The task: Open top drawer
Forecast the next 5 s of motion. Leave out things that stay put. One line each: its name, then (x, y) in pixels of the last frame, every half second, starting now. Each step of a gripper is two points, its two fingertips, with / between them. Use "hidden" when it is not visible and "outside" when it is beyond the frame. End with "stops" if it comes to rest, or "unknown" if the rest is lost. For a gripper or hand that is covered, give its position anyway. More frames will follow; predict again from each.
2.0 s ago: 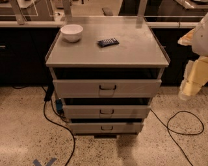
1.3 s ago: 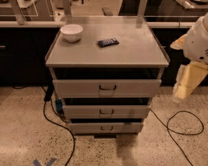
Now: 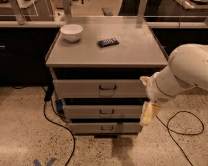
robot gripper: (143, 125)/(140, 78) (141, 126)/(138, 80) (136, 124)/(132, 80) (133, 120)/(128, 79) (134, 118)/(128, 80) (134, 117)/(128, 80) (131, 112)/(126, 77) (128, 111)/(124, 78) (126, 111)/(124, 78) (128, 112)/(125, 80) (130, 112)/(126, 81)

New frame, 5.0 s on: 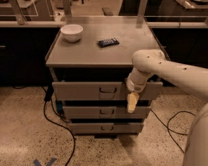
grey top drawer: (107, 89) (107, 91) (107, 92) (107, 95) (108, 101) (108, 102) (108, 102) (108, 108) (108, 108) (108, 108) (109, 109)
robot gripper: (130, 112)/(126, 81) (136, 113)/(129, 83) (138, 114)/(129, 85) (140, 118)/(130, 89) (145, 125)/(132, 97) (145, 127)/(132, 98) (147, 134)/(132, 101) (154, 143)/(137, 109) (150, 142)/(134, 109) (148, 143)/(132, 112) (146, 145)/(130, 114)

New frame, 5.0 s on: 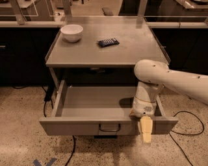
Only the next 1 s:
robot gripper: (146, 145)/(130, 114) (154, 151)/(135, 116) (163, 160)/(142, 118)

